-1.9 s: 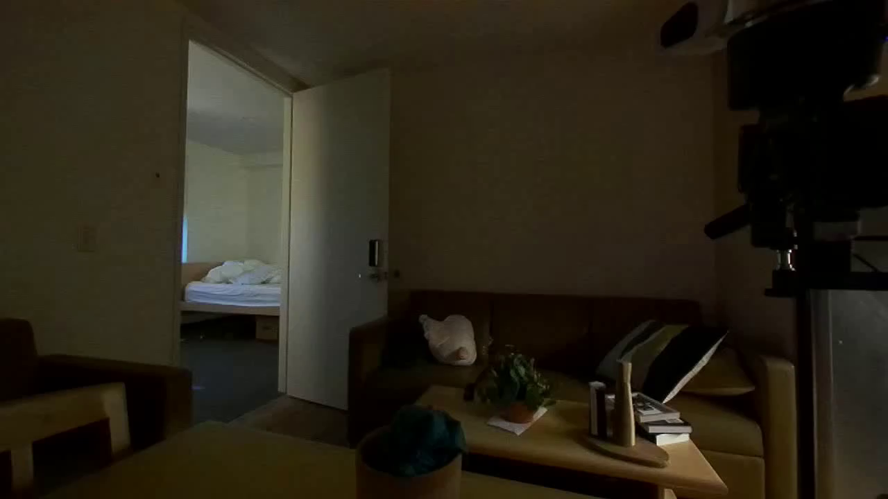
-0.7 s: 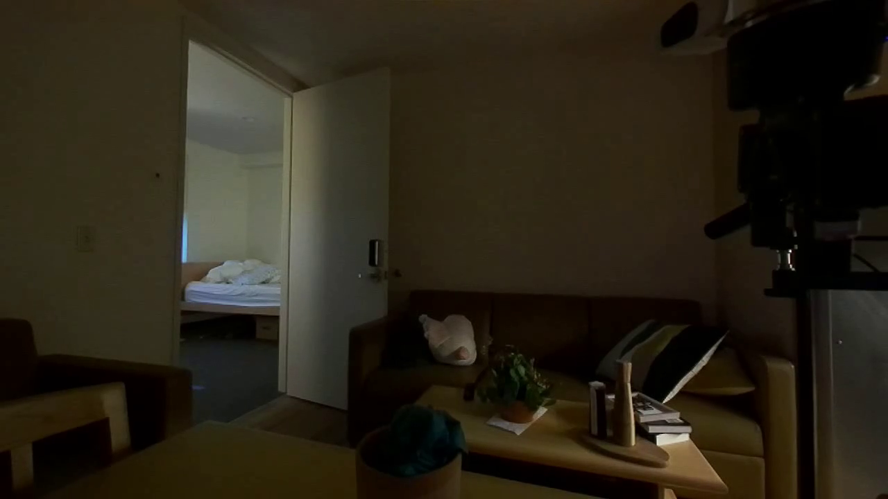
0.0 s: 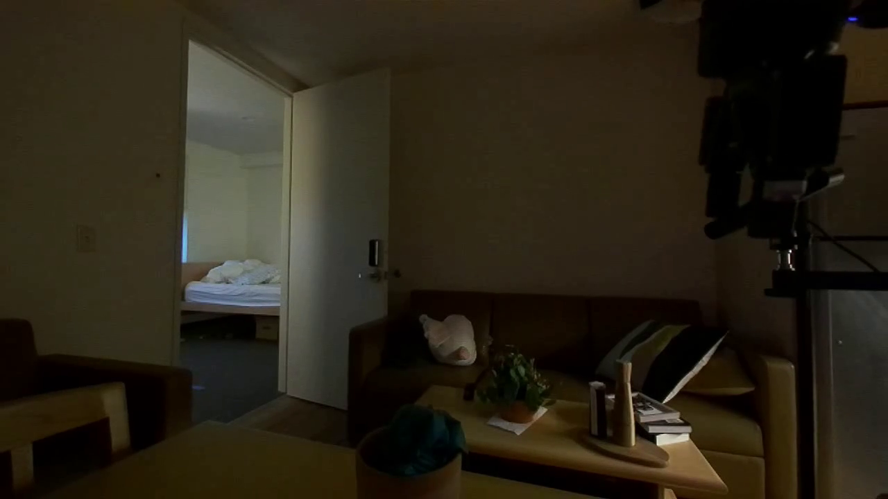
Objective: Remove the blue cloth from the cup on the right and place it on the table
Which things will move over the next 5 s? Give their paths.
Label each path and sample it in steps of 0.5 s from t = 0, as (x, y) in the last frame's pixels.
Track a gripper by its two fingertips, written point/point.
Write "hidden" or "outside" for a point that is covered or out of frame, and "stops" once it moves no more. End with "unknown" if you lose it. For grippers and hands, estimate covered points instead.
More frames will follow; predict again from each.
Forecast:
gripper: (721, 218)/(765, 237) (627, 143)/(652, 136) (561, 151)/(567, 139) (547, 160)/(548, 151) (515, 173)/(508, 170) (470, 207)/(453, 214) (439, 240)/(416, 255) (431, 282)/(408, 310) (438, 318)/(422, 351) (437, 318)/(421, 352) (440, 360)/(426, 403)

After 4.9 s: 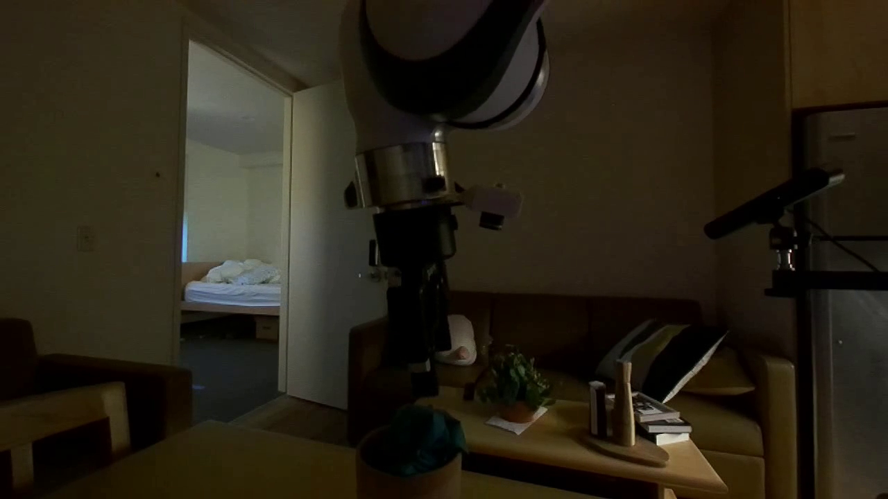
blue cloth: (415, 449) (415, 449) (415, 449) (415, 449) (415, 449) (416, 448) (414, 441) (404, 409) (397, 369) (386, 353) (347, 433)
gripper: (440, 351)/(425, 392) (433, 401)/(416, 451) (413, 405)/(391, 455) (412, 410)/(389, 461) (415, 417)/(397, 461) (408, 436)/(401, 452) (405, 435)/(404, 437) (392, 378)/(391, 380) (375, 317)/(374, 318) (349, 288)/(347, 289) (312, 358)/(311, 359)

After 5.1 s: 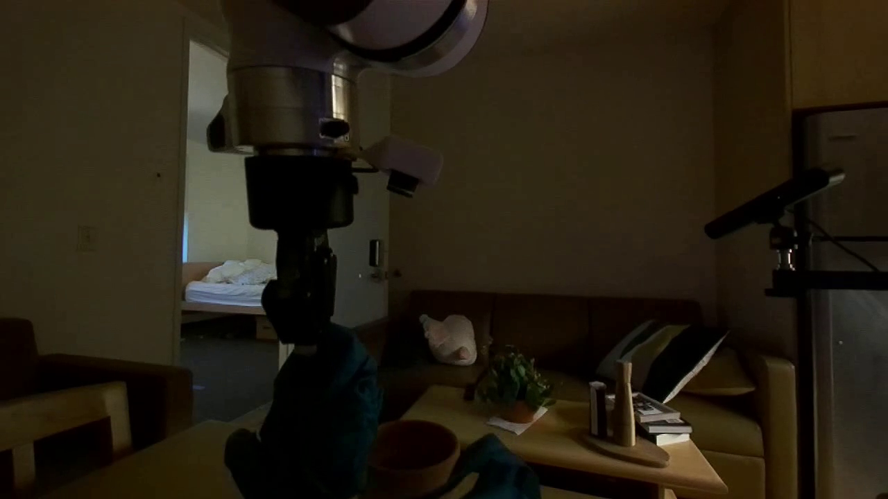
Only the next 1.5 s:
blue cloth: (341, 445) (364, 478) hidden hidden
gripper: (311, 372)/(310, 374) (339, 441)/(340, 451) (366, 415)/(375, 459) (395, 375)/(405, 420)

